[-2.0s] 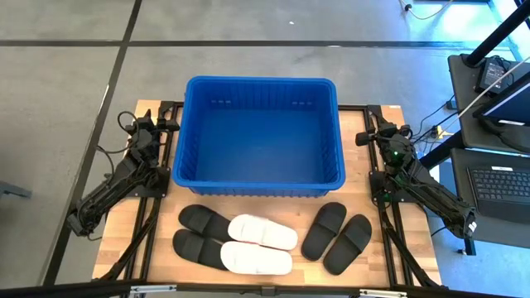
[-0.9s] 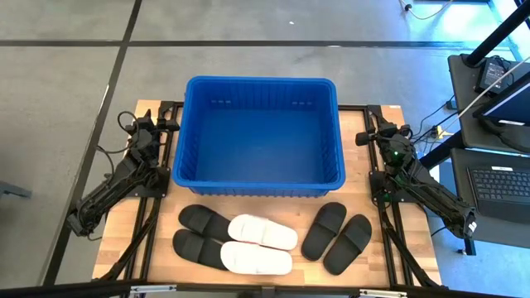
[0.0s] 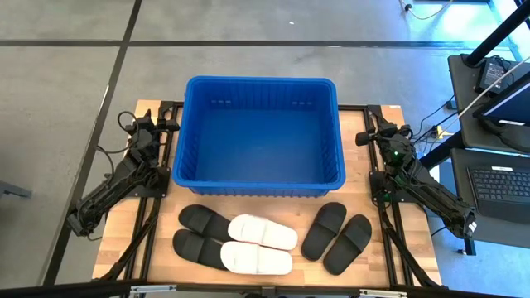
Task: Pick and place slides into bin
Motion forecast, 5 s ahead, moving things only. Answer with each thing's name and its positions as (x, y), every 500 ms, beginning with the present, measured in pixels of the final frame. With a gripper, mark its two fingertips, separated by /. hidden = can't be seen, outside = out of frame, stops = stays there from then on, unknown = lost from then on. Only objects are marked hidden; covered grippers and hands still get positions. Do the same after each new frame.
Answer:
robot's right gripper: (370, 118)/(378, 117) (370, 118)/(378, 117) (370, 118)/(378, 117) (371, 117)/(379, 116) (371, 116)/(379, 115) (371, 117)/(379, 114) (372, 116)/(380, 114) (374, 113)/(382, 111) (378, 103)/(387, 101) (359, 86)/(366, 78) (331, 93)/(333, 83)

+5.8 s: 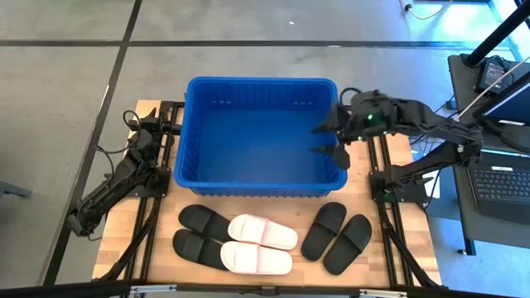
black slide sandal: (348, 244) (348, 244) (348, 244) (348, 244) (348, 244) (350, 240) (352, 238) (346, 212) (337, 179) (328, 146) (313, 104)
robot's right gripper: (311, 151)/(311, 135) (340, 179)/(345, 168) (352, 208)/(359, 196) (348, 236)/(357, 225) (347, 246)/(356, 235) (355, 237)/(364, 227) (359, 233)/(361, 231) (367, 231)/(367, 231) (348, 214)/(349, 214) (335, 137)/(335, 137) (322, 91)/(322, 91)

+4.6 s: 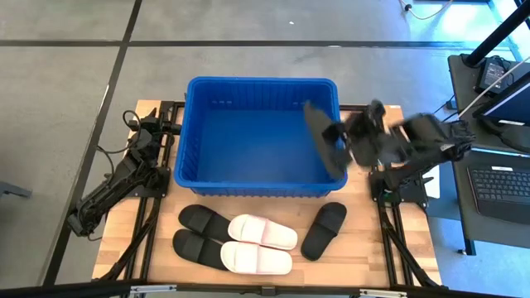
black slide sandal: (326, 140) (310, 105) (302, 112) (307, 123) (311, 128) (311, 130) (311, 124) (311, 123) (311, 126) (312, 131) (312, 133)
robot's right gripper: (334, 123)/(334, 123) (315, 90)/(315, 89) (305, 104)/(305, 103) (305, 114)/(305, 114) (311, 120)/(311, 120) (310, 124)/(310, 124) (312, 119)/(312, 118) (311, 118)/(311, 116) (311, 122)/(313, 115) (313, 126)/(316, 115) (315, 132)/(318, 121)

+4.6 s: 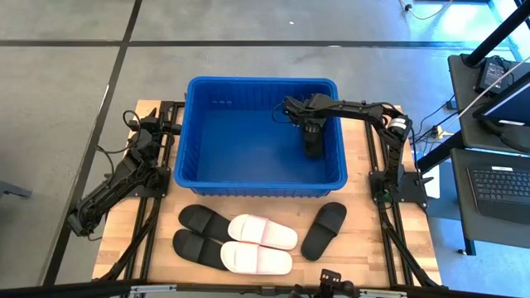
black slide sandal: (324, 231) (324, 231) (324, 231) (324, 231) (324, 231) (324, 231) (324, 231) (325, 231) (325, 231) (325, 232) (316, 203)
robot's right gripper: (313, 126)/(316, 115) (316, 132)/(319, 121) (309, 124)/(314, 113) (315, 152)/(320, 139) (331, 215)/(335, 201) (325, 238)/(331, 226) (327, 230)/(333, 219) (328, 230)/(333, 218) (333, 225)/(335, 219) (337, 234)/(337, 234) (325, 211)/(325, 211)

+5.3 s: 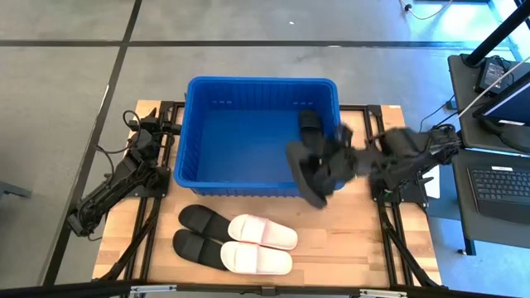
black slide sandal: (306, 174) (299, 158) (292, 142) (287, 129) (288, 130) stops
robot's right gripper: (310, 155)/(310, 155) (294, 107)/(294, 106) (288, 112)/(288, 112) (287, 118)/(287, 118) (291, 119)/(291, 119) (292, 121)/(293, 120) (293, 124)/(294, 118) (293, 128)/(295, 115) (295, 128)/(297, 116) (292, 126)/(293, 113) (278, 107)/(282, 92)

